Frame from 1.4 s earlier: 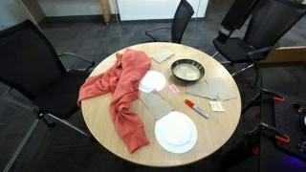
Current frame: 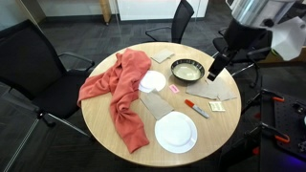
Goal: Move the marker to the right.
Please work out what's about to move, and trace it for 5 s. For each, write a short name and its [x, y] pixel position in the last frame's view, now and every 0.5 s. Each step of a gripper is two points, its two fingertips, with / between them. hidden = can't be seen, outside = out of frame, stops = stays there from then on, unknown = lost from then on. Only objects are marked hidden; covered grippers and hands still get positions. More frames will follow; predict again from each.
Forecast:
gray marker with red cap: [197, 109] [197, 109] [197, 109] [197, 109] [197, 109] [197, 109] [197, 107] [198, 105] [188, 82] [194, 52] [205, 39]
gripper: [222, 64]/[210, 78] [214, 84]/[203, 96] [210, 92]/[199, 103] [200, 93]/[191, 104] [199, 97]/[190, 109] [201, 102]/[193, 113] [201, 105]/[197, 111] [200, 106]/[198, 108] [189, 85]/[187, 87] [194, 54]/[192, 56] [206, 42]/[203, 43]

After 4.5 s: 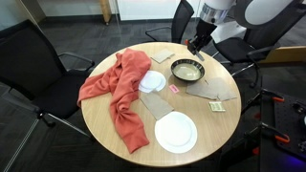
gray marker with red cap: [195, 50] [206, 39] [213, 41] [214, 48] [211, 52] [206, 55] [206, 57] [205, 59] [204, 60] [203, 62] [203, 63]
gripper: [195, 53]/[192, 55] [207, 42]/[204, 43] [215, 45]/[212, 45] [216, 51]/[213, 52] [211, 54]/[209, 55] [207, 57]/[205, 58] [207, 59]/[205, 60] [207, 60]/[205, 61] [207, 60]/[202, 63] [208, 52]/[198, 57] [207, 39]/[196, 43]

